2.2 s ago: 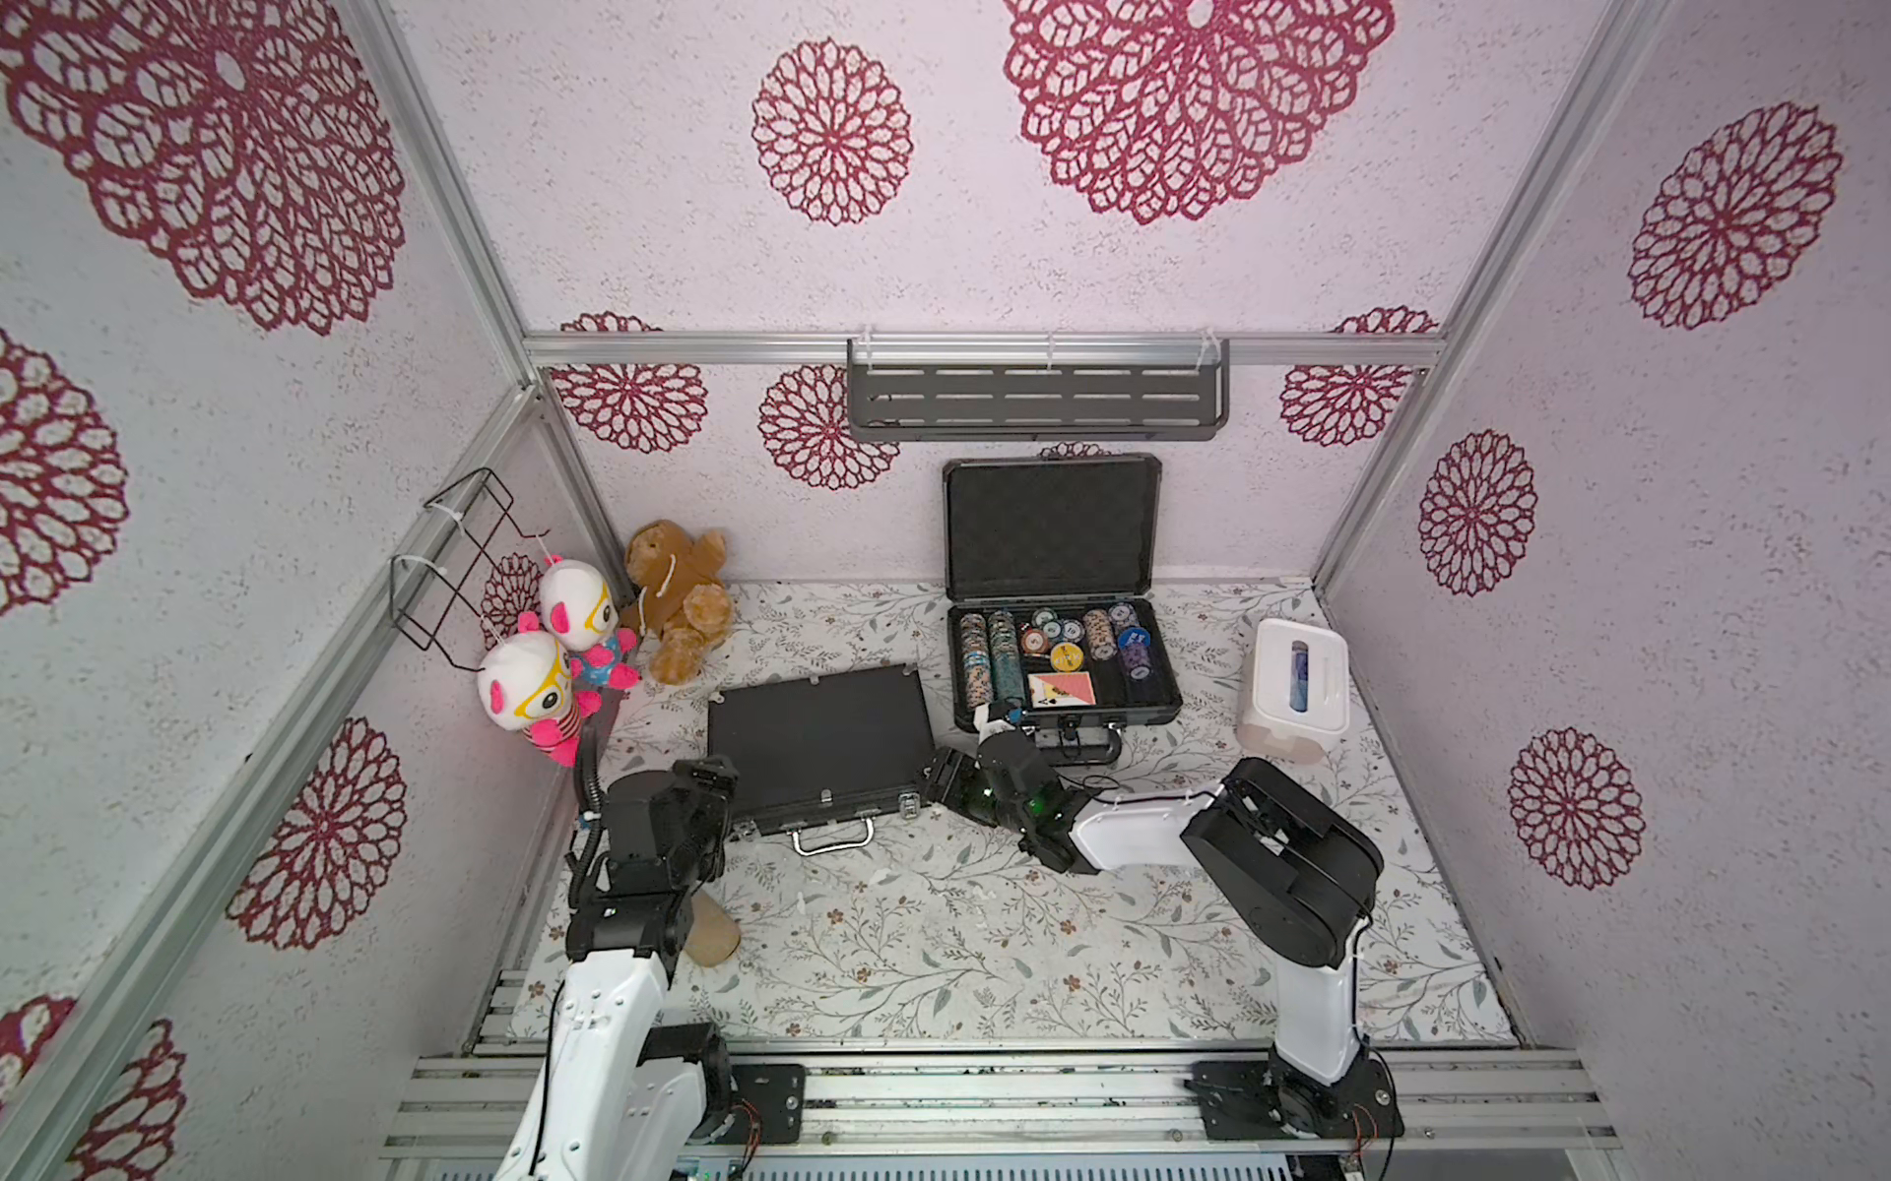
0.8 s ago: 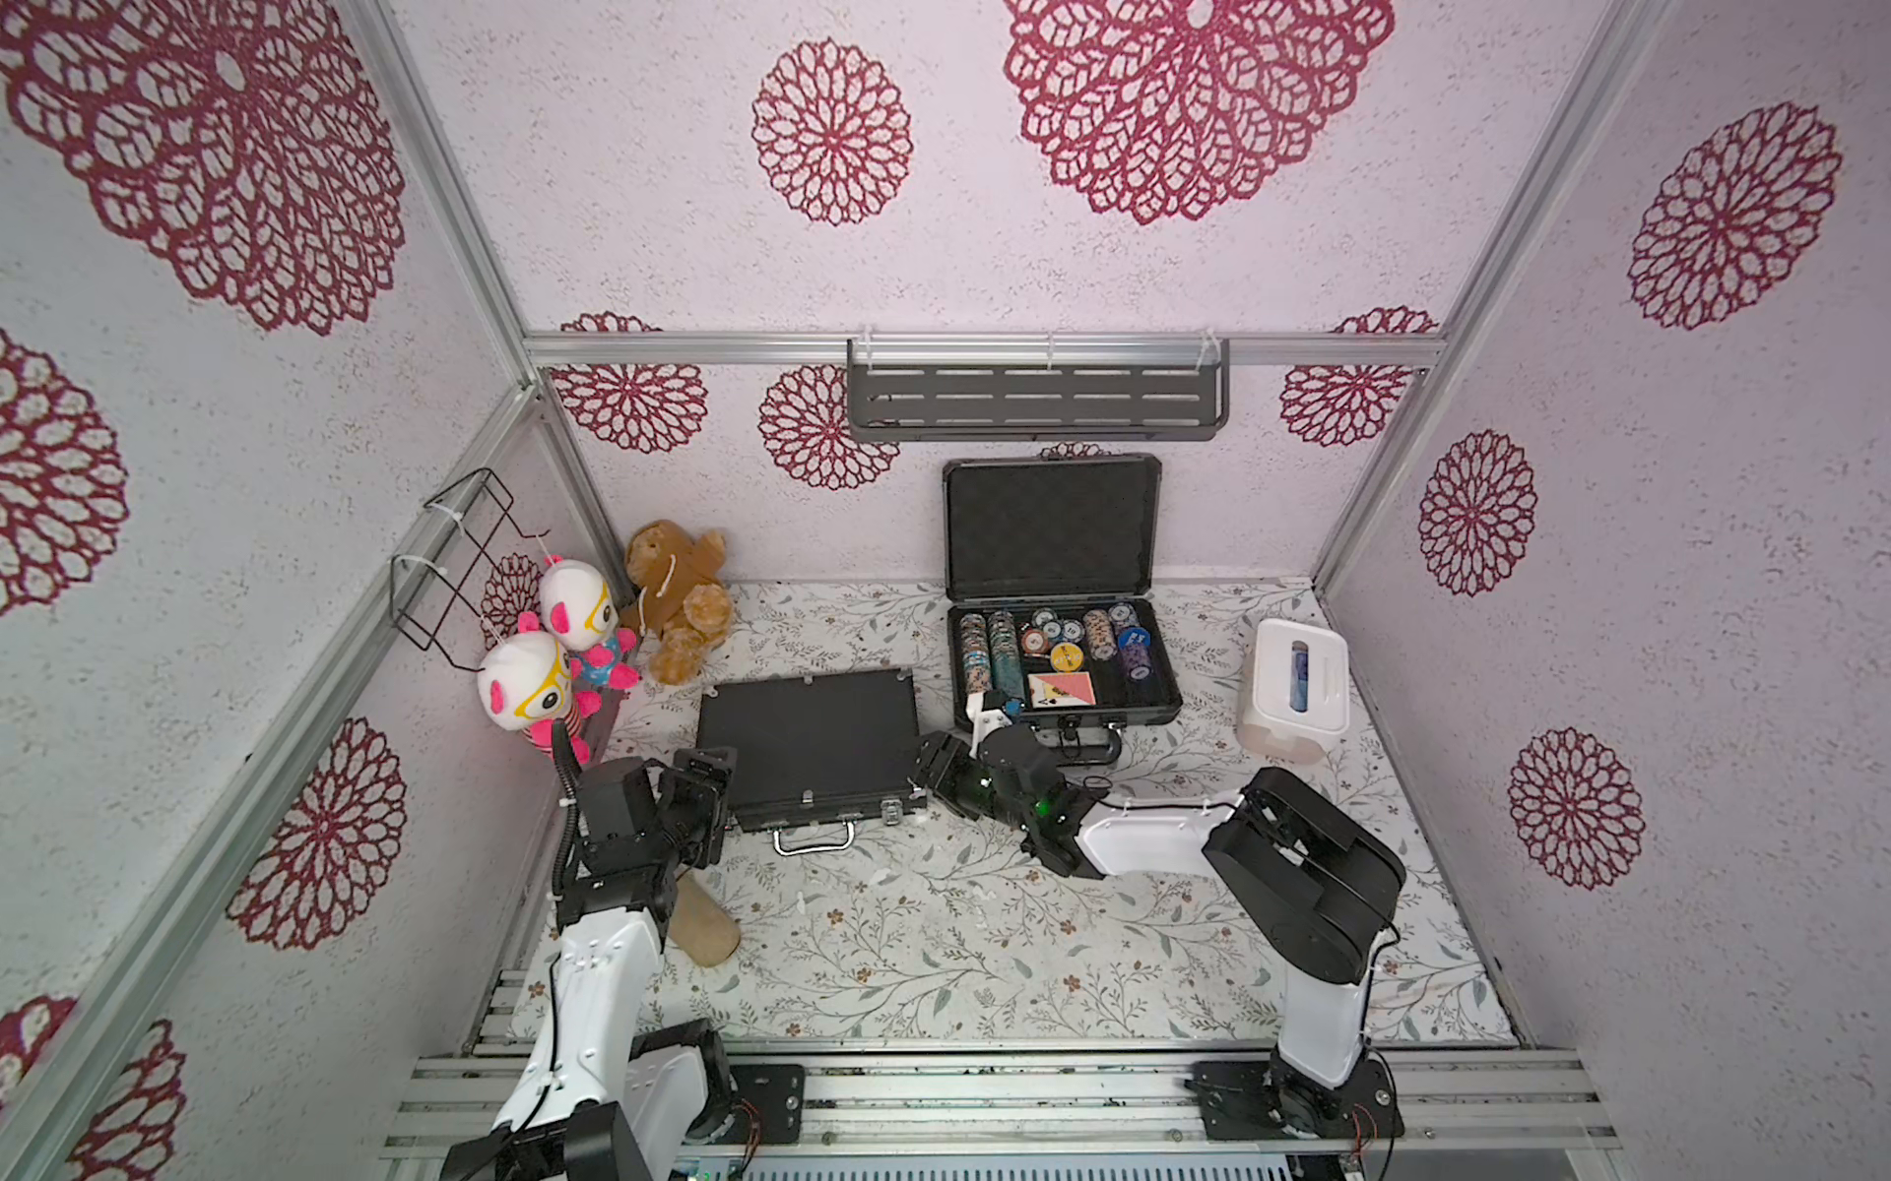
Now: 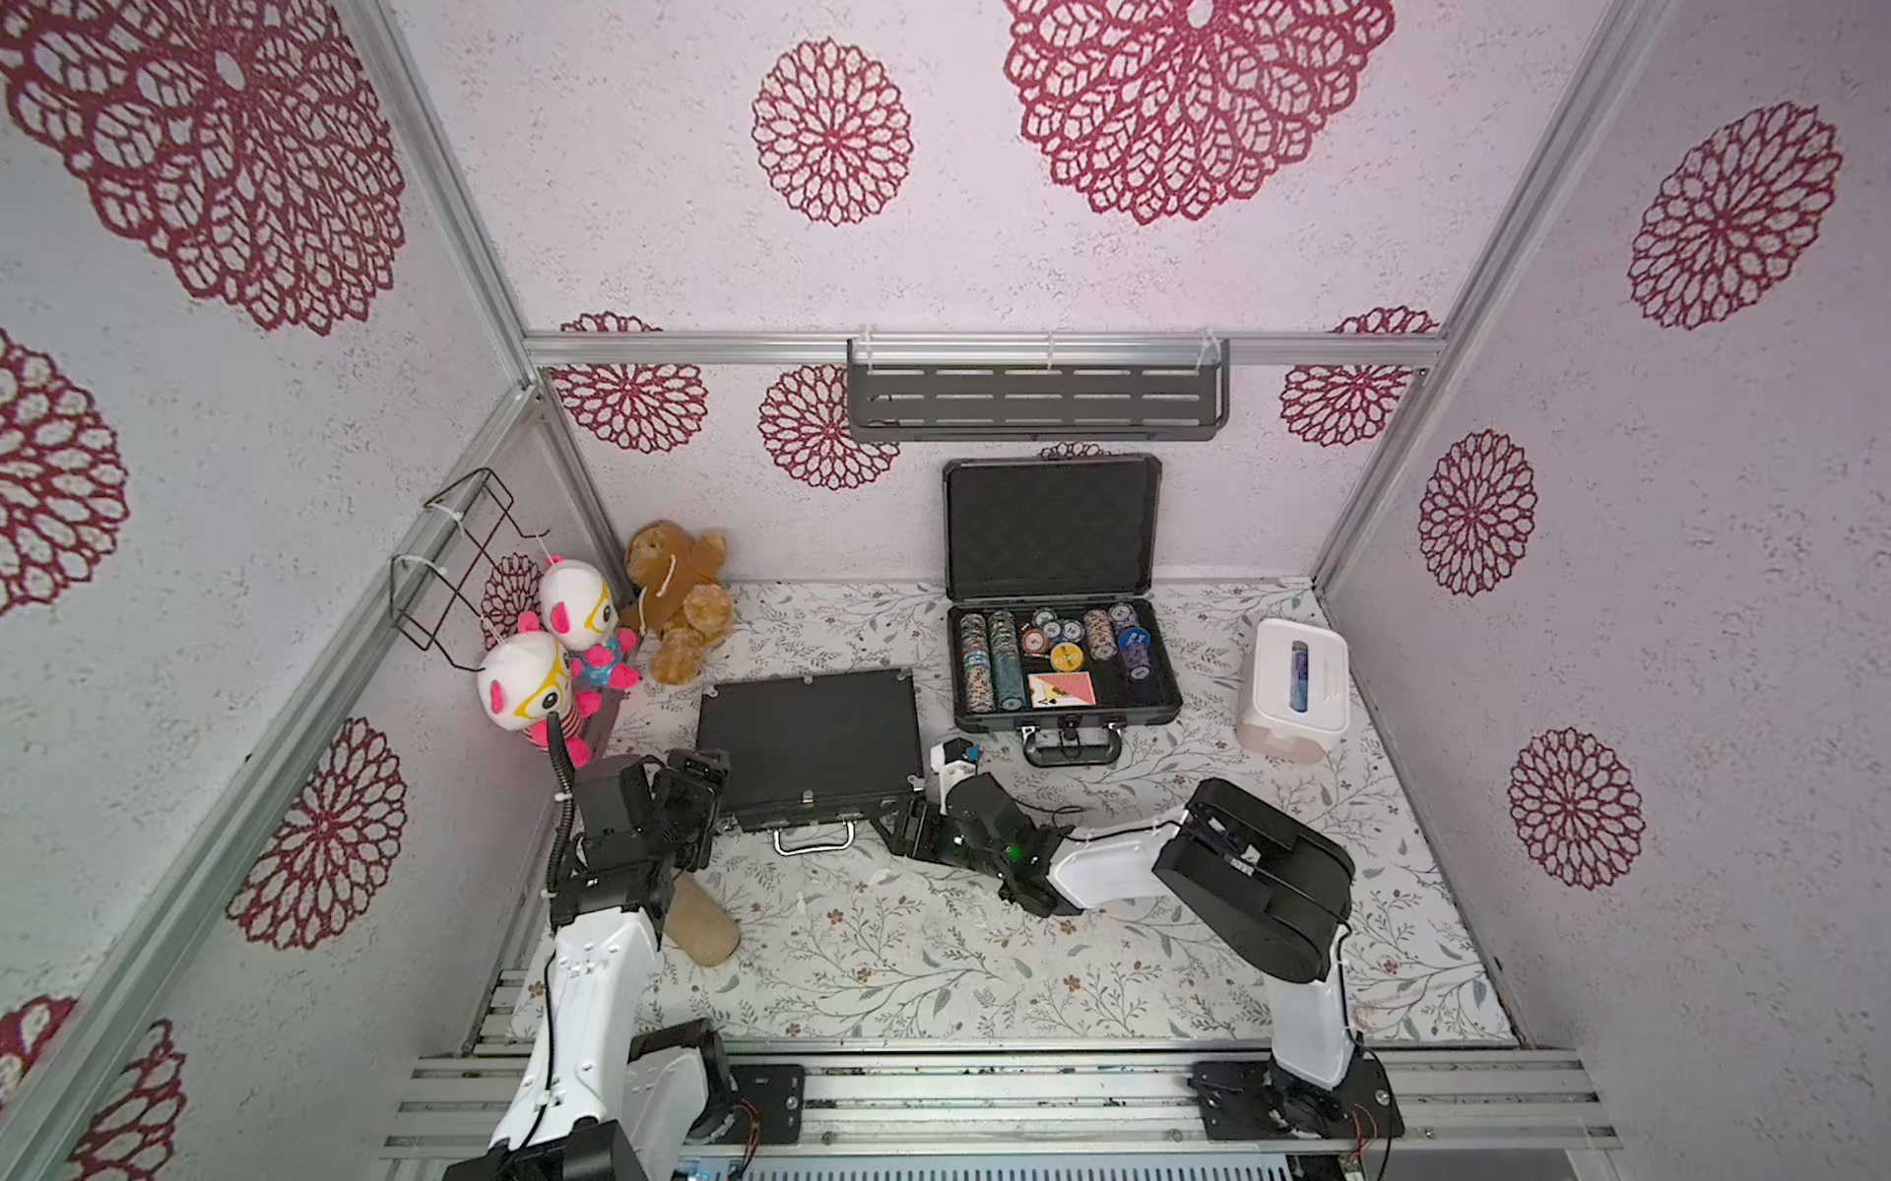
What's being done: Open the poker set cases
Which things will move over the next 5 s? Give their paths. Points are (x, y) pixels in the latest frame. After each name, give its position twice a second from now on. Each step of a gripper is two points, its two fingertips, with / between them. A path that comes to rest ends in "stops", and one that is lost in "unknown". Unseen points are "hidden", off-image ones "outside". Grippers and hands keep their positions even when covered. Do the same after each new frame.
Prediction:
robot's left gripper: (712, 813)/(726, 754) (712, 813)/(724, 753) (712, 811)/(724, 751) (678, 785)/(701, 716) (688, 759)/(713, 693) (660, 765)/(687, 697) (636, 769)/(669, 705) (680, 752)/(711, 695) (715, 734)/(751, 682) (689, 716)/(730, 660) (690, 700)/(725, 641)
robot's right gripper: (873, 817)/(908, 824) (860, 806)/(894, 814) (858, 780)/(892, 790) (846, 729)/(880, 741) (844, 619)/(877, 635) (883, 700)/(921, 714) (877, 719)/(930, 731) (879, 725)/(933, 732) (881, 725)/(934, 733) (905, 743)/(954, 764) (895, 717)/(932, 752)

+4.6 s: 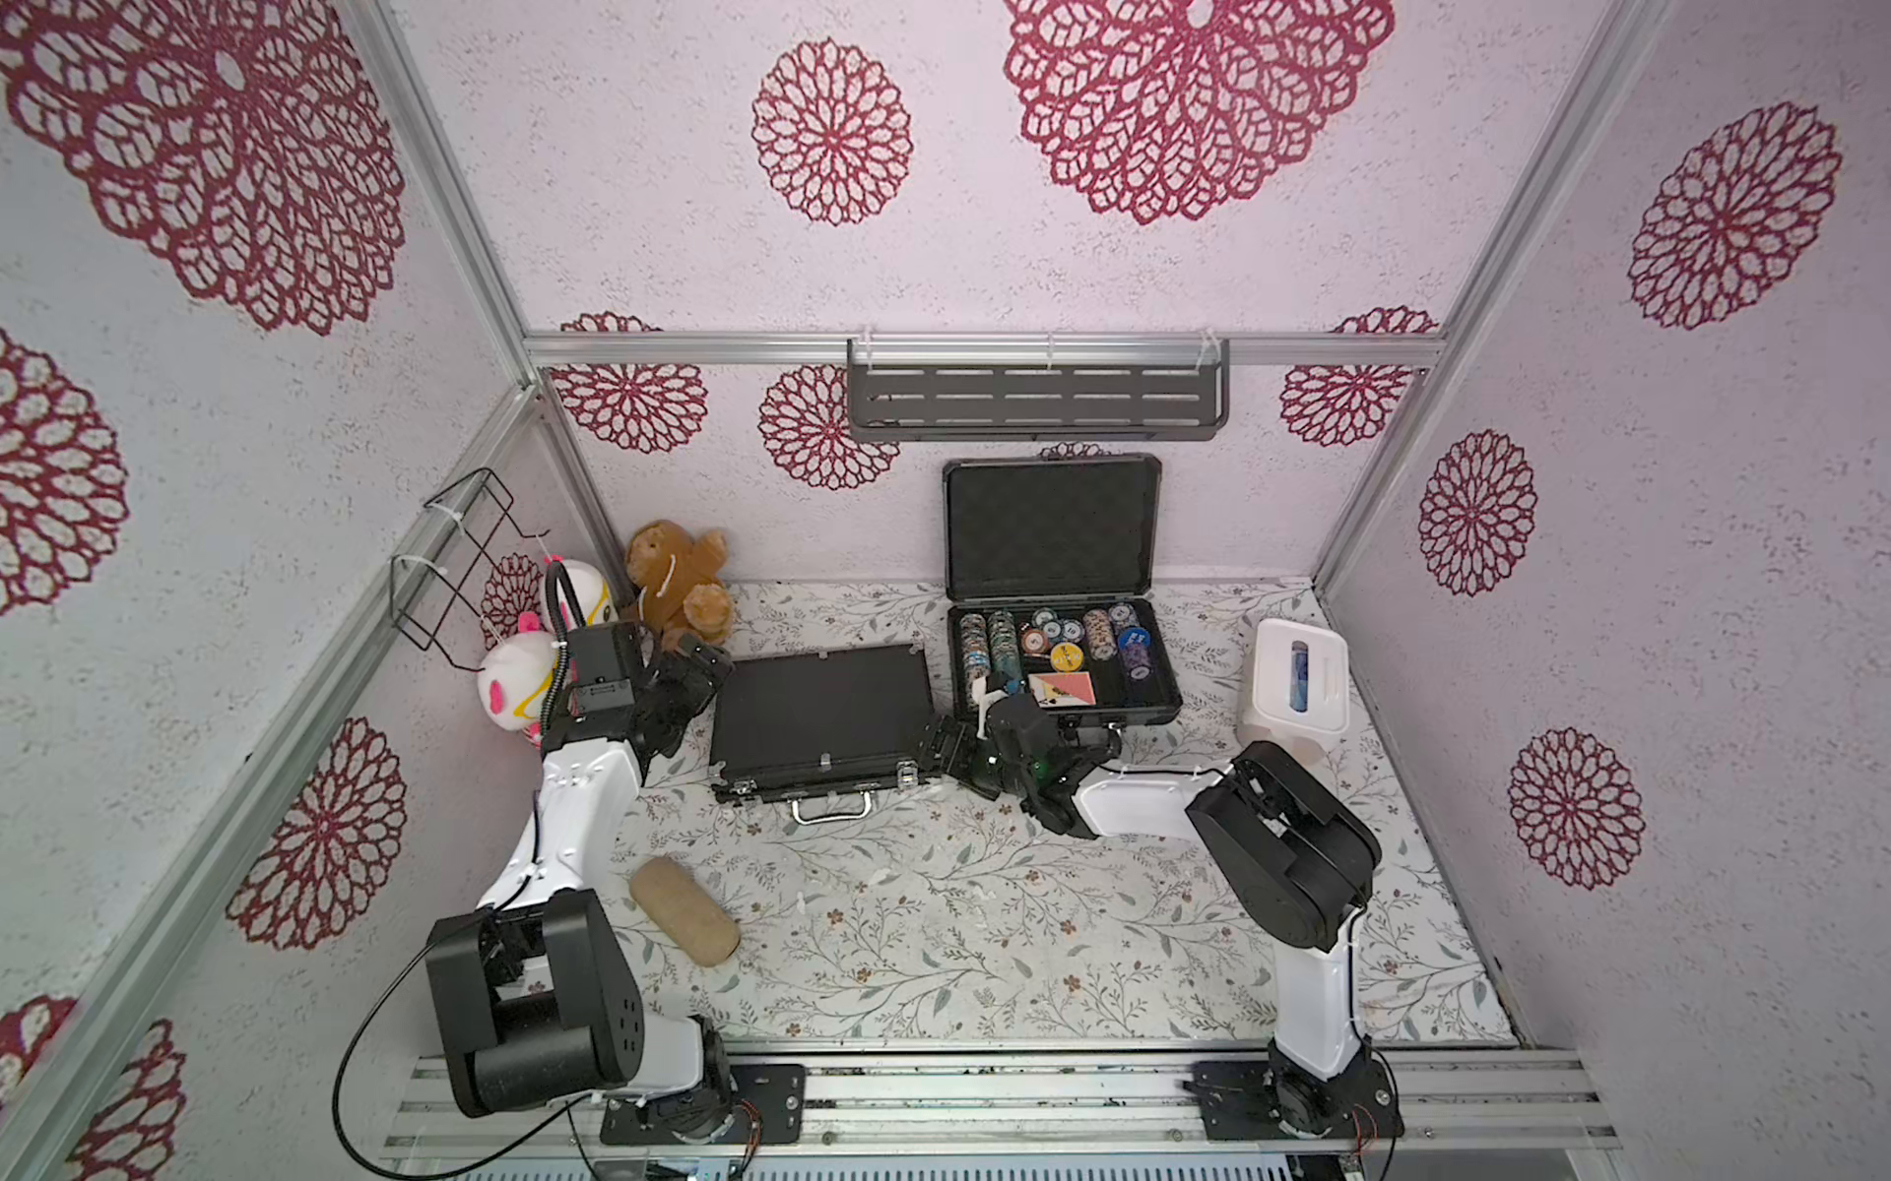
black poker case with silver handle: (824, 726) (818, 726) (817, 705) (816, 684) (816, 669) stops
robot's left gripper: (689, 710)/(728, 653) (686, 696)/(722, 637) (675, 693)/(715, 635) (655, 677)/(699, 618) (686, 692)/(724, 634) (729, 690)/(770, 636) (709, 727)/(761, 676) (676, 732)/(735, 681) (677, 726)/(736, 676) (625, 726)/(690, 671) (622, 773)/(695, 743)
robot's right gripper: (902, 737)/(948, 761) (893, 712)/(928, 748) (867, 627)/(902, 663) (861, 566)/(901, 601) (882, 561)/(926, 592) (951, 654)/(1008, 668) (1142, 713)/(1221, 723) (1201, 743)/(1281, 751) (1243, 745)/(1322, 765) stops

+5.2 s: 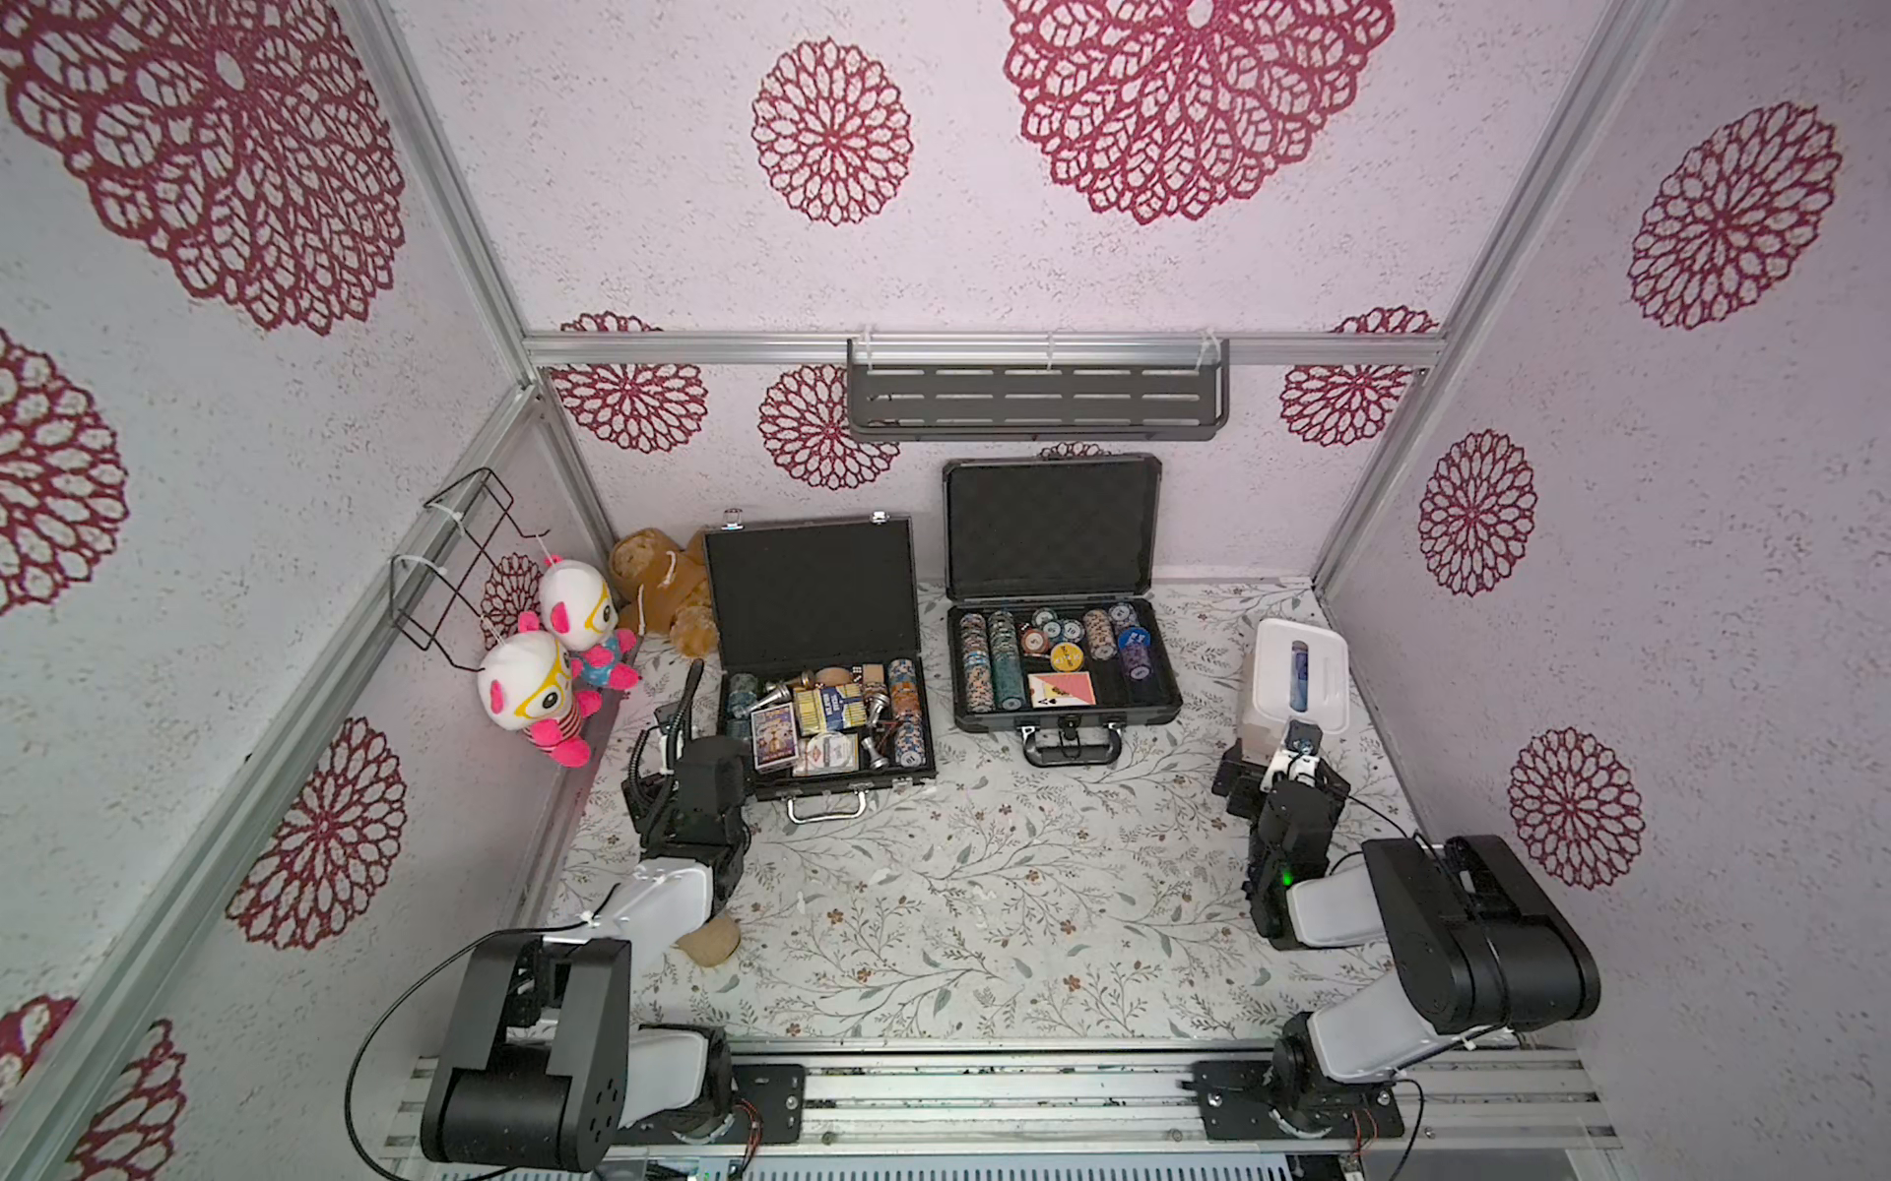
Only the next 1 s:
robot's left gripper: (638, 777)/(712, 751) (626, 747)/(701, 720) (629, 731)/(701, 704)

